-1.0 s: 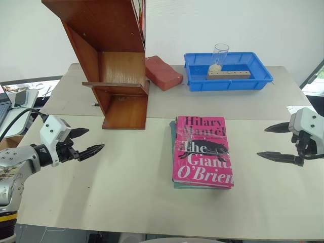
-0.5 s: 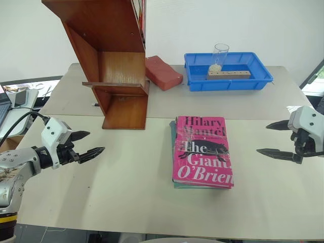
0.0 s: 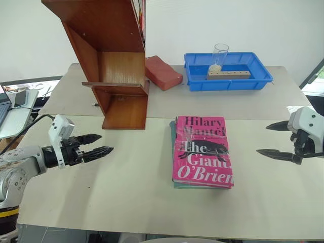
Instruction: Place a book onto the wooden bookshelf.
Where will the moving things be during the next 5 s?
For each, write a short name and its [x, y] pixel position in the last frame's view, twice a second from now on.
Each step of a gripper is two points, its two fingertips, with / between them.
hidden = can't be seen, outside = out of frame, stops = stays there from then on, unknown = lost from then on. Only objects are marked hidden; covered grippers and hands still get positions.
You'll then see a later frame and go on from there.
pink book: [202, 150] [202, 150] [201, 151] [200, 151] [199, 151] [190, 152] [196, 142] [209, 92] [198, 60] [135, 63] [124, 73]
left gripper: [102, 136]/[113, 148] [147, 142]/[152, 141] [164, 147]/[169, 146] [172, 152]/[176, 149] [179, 156]/[184, 152] [177, 157]/[181, 154] [176, 151]/[179, 151] [172, 108]/[177, 115] [161, 57]/[163, 59] [114, 55]/[114, 61] [108, 67]/[107, 75]
right gripper: [266, 128]/[256, 150] [245, 138]/[244, 139] [236, 141]/[235, 142] [232, 142]/[231, 143] [227, 143]/[227, 144] [215, 143]/[215, 144] [217, 140]/[217, 142] [232, 132]/[231, 133] [228, 113]/[227, 115] [228, 87]/[228, 89] [225, 79]/[225, 81]

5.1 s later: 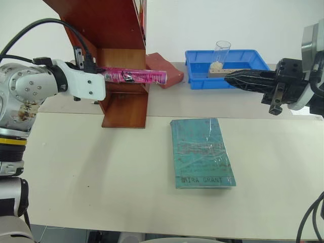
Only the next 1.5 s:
left gripper: [106, 70]/[105, 78] [96, 63]/[98, 84] [75, 81]/[86, 105] [55, 112]/[75, 130]
right gripper: [225, 77]/[224, 79] [223, 78]/[223, 80] [231, 92]/[229, 102] [245, 115]/[241, 137]

